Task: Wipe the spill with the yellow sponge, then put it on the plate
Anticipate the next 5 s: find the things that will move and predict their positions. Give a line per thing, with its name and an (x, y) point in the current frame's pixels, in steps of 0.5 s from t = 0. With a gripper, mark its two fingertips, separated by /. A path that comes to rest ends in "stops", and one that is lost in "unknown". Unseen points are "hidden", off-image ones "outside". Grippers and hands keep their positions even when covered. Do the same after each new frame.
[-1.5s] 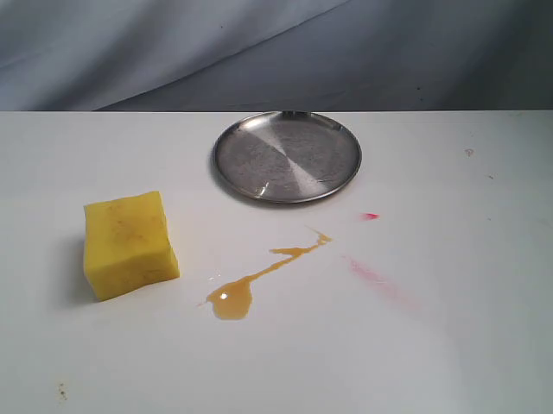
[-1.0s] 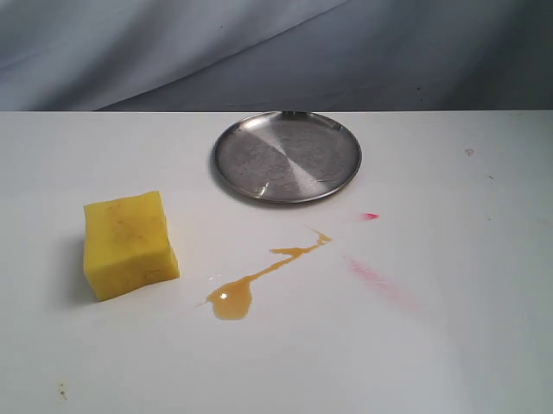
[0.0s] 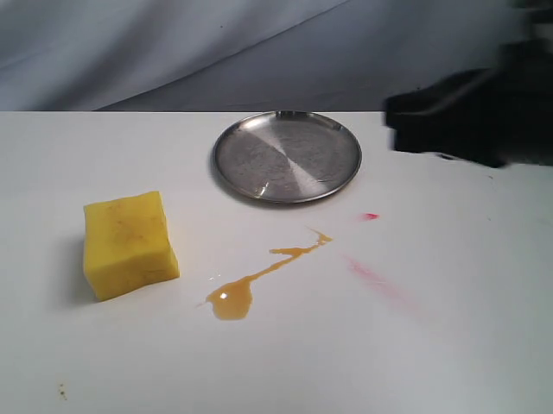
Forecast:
yellow sponge: (130, 246) (130, 246) (131, 247) (132, 248) (157, 258) (182, 268) (216, 272) (286, 253) (314, 251) (291, 266) (274, 279)
robot's right gripper: (391, 107)/(391, 107) (168, 185)/(168, 185) (124, 215)/(170, 195) (131, 244)/(141, 242) (143, 220)/(149, 218) (165, 295)/(170, 291) (236, 270)/(240, 268) (335, 240)/(339, 238) (303, 265)/(307, 263) (224, 318)/(227, 314) (346, 240)/(349, 238)

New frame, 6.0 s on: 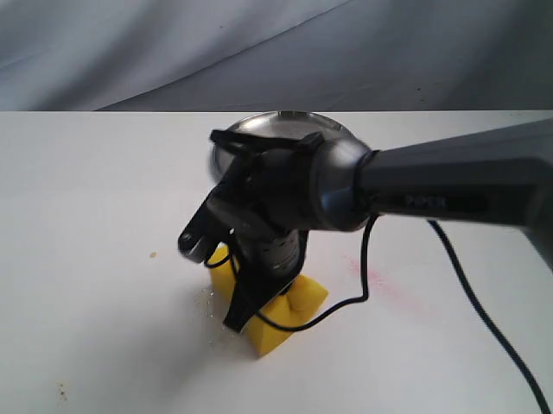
yellow sponge: (264, 298) (349, 252) (331, 270) (263, 291) (240, 190) (300, 137) (298, 153) stops
robot's right gripper: (284, 282)/(287, 279) (364, 255)/(367, 252) (382, 256)/(385, 253) (260, 325)/(263, 321) (264, 144)/(267, 142) (302, 134)/(311, 131) (293, 120)/(337, 108) (371, 132)/(380, 129) (434, 172)/(442, 171) (515, 238)/(515, 238) outside

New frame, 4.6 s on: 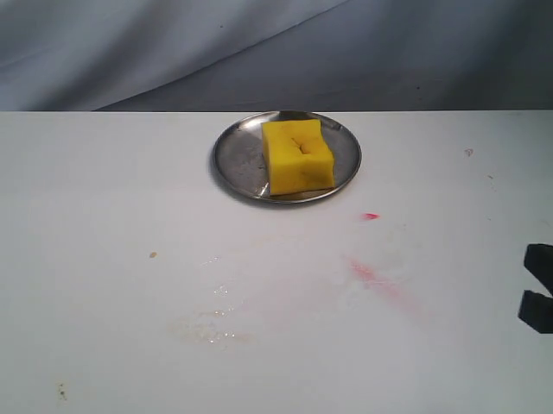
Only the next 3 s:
robot's right gripper: (536, 252)/(536, 252) outside outside stops

